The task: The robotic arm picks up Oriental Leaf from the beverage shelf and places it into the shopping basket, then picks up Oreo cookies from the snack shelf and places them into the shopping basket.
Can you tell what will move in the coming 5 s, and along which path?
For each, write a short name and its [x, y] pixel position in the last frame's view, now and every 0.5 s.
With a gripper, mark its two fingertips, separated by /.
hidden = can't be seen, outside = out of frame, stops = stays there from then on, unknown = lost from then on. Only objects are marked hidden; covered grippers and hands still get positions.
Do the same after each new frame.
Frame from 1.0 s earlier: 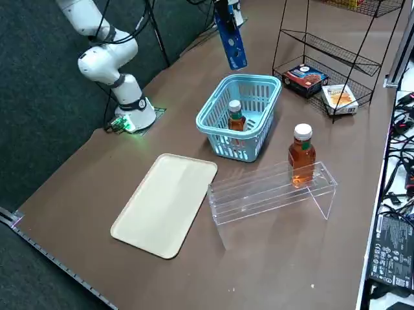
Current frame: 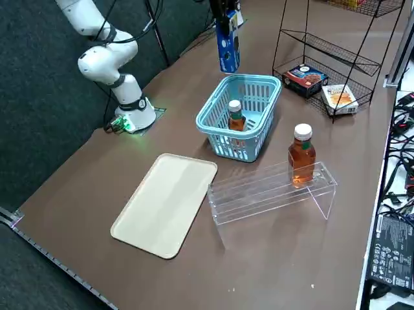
blue Oreo box: [228, 42] [235, 62] [240, 80] [244, 95] [247, 105] [247, 107] stops
gripper: [227, 35]/[233, 28] [234, 55]/[240, 48] [242, 76]/[248, 67] [247, 94]/[252, 85] [248, 103]/[253, 95] [247, 106]/[253, 94] [251, 97]/[259, 83] [247, 74]/[256, 60] [233, 51]/[244, 38] [221, 44]/[235, 30] [216, 48]/[230, 33]

